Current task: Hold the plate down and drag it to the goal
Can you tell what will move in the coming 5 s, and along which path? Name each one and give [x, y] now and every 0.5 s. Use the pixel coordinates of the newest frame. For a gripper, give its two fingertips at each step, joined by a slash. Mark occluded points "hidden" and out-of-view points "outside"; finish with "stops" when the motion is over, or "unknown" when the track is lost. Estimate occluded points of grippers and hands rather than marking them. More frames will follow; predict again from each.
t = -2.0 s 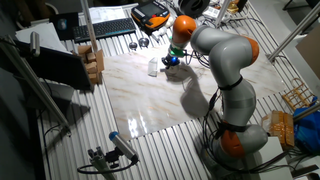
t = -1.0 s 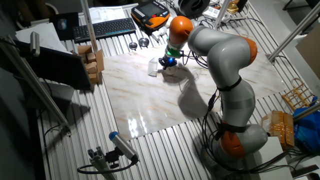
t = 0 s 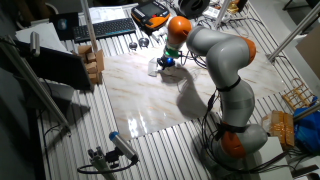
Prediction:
gripper: [162, 69]/[162, 69] [165, 67]/[165, 67] [172, 66]/[172, 66] [176, 67]/[176, 67] [177, 68]/[177, 68] [177, 69]/[177, 69] [177, 70]/[177, 70] [176, 70]/[176, 70] [173, 70]/[173, 70] stops

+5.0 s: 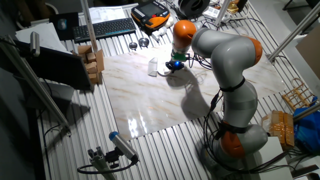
small white plate: [164, 69] [162, 69] [161, 69] [160, 69] [158, 68] stops
gripper: [172, 72]/[172, 72] [170, 73]/[170, 73] [169, 73]/[169, 73] [168, 73]/[168, 73] [166, 73]/[166, 73] [165, 72]/[165, 72] [165, 72]/[165, 72] [164, 72]/[164, 72] [165, 72]/[165, 72] [167, 69]/[167, 69] [173, 63]/[173, 63]

